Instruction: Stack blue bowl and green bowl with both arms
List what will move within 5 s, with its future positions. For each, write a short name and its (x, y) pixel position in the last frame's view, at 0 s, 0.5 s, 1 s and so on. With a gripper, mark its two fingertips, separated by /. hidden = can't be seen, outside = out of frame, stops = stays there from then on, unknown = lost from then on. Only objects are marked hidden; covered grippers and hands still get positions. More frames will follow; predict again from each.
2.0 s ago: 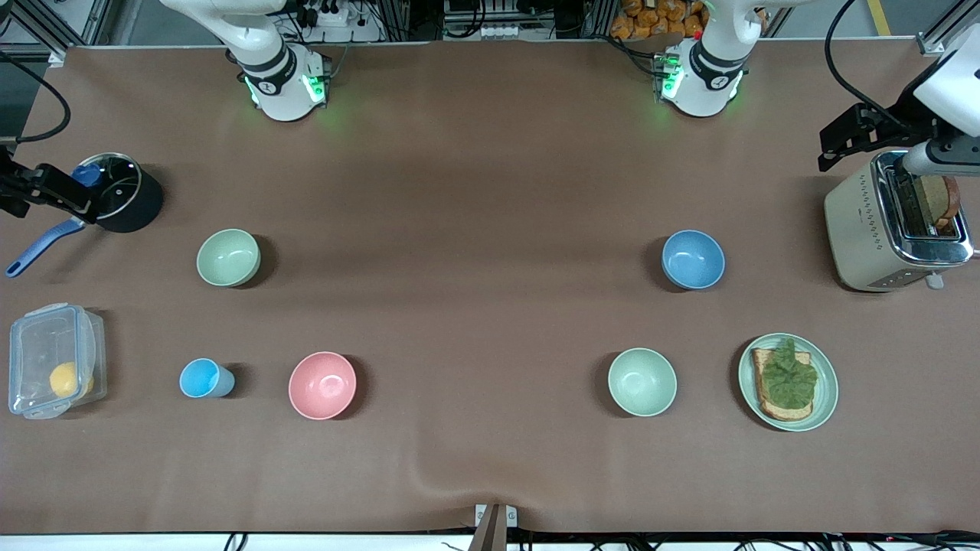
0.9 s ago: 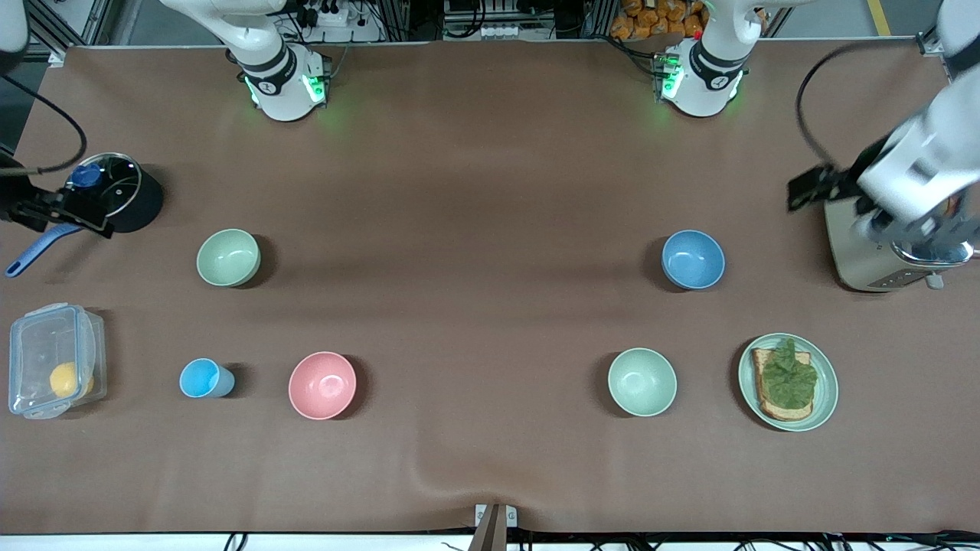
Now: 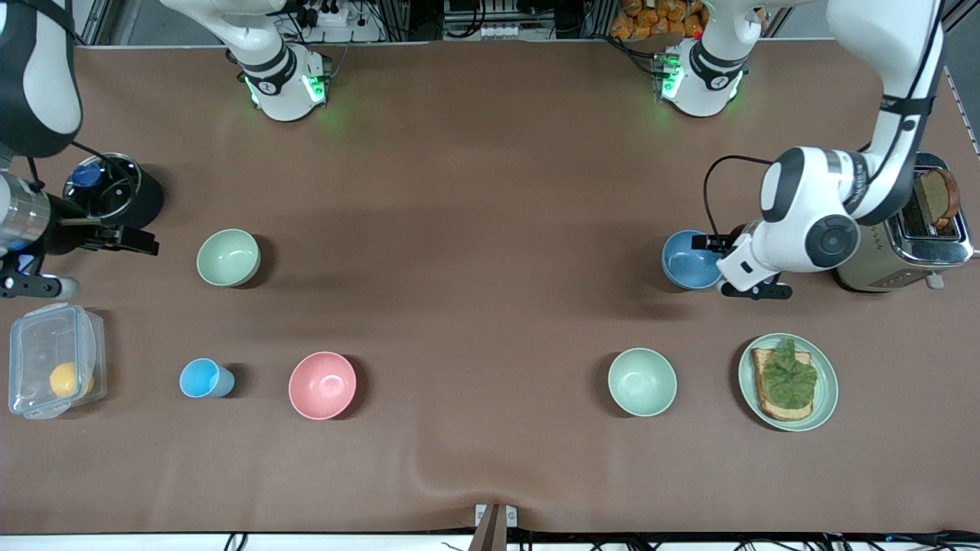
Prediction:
green bowl: (228, 257) (228, 257) (228, 257) (228, 257) (228, 258) (230, 260) (235, 256) (258, 253) (349, 250) (425, 248) (459, 245)
blue bowl: (692, 260) (692, 260) (692, 260) (692, 260) (692, 261) (692, 264) (698, 272) (705, 279) (667, 272) (650, 268) (649, 268)
robot's left gripper: (697, 245)/(739, 247) (701, 250)/(741, 251) (699, 256)/(738, 256) (699, 262)/(731, 262) (709, 264)/(717, 264) (714, 267)/(717, 267) (719, 272)/(722, 272) (730, 278)/(733, 278) (686, 274)/(689, 274) (668, 267)/(670, 267) (671, 269)/(673, 268)
robot's right gripper: (99, 245)/(154, 249) (121, 251)/(167, 256) (141, 259)/(180, 258) (174, 258)/(204, 258) (185, 261)/(207, 261) (199, 260)/(203, 260) (205, 257)/(207, 257) (230, 251)/(231, 251) (318, 242)/(319, 242) (407, 235)/(408, 236) (436, 233)/(437, 233)

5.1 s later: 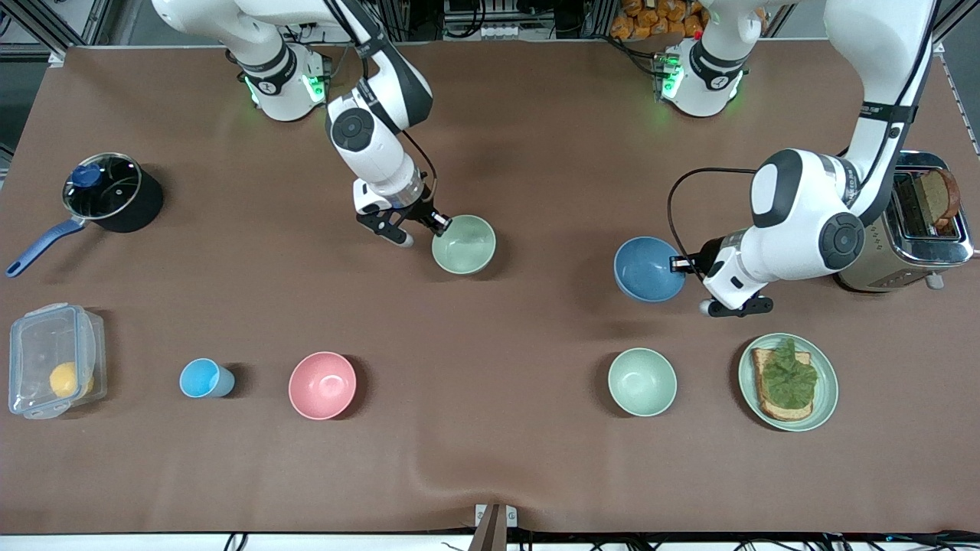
blue bowl: (649, 268) (647, 267) (646, 266) (633, 261) (578, 239) (518, 225) (489, 234) (477, 240) stops
robot's left gripper: (671, 269)/(673, 268) (668, 267)/(671, 267) (668, 267)/(670, 267) (661, 265)/(664, 265) (601, 234)/(604, 234) (537, 220)/(540, 220) (504, 227)/(506, 226) (499, 231)/(502, 231) (485, 232)/(507, 227) (502, 249)/(544, 240) (615, 302)/(660, 289)
robot's right gripper: (439, 232)/(440, 233) (449, 231)/(450, 231) (442, 232)/(459, 242) (411, 227)/(437, 256) (415, 236)/(428, 272) (429, 240)/(438, 276) (432, 241)/(440, 278) (432, 241)/(441, 278) (432, 241)/(441, 278) (420, 238)/(432, 274) (362, 229)/(379, 266)

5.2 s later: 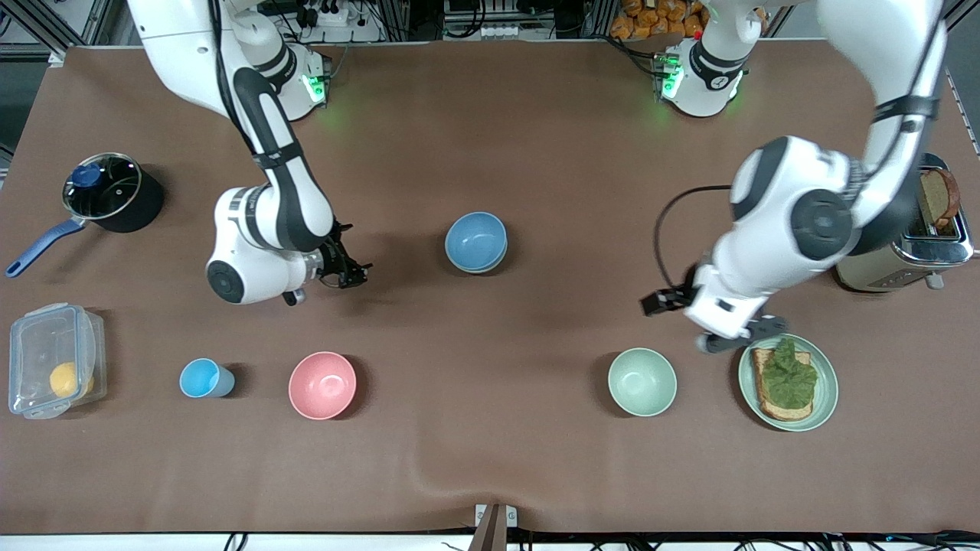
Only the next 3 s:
robot's left gripper: (651, 311)/(697, 299) (704, 283)/(757, 276) (768, 231)/(828, 228) (794, 200)/(858, 197) (801, 183)/(868, 183) (796, 180)/(861, 183) (788, 179)/(852, 183)
robot's right gripper: (349, 227)/(368, 263) (274, 223)/(300, 255) (171, 227)/(204, 251) (102, 238)/(143, 250) (70, 227)/(122, 229) (49, 226)/(114, 227) (15, 215)/(81, 219)

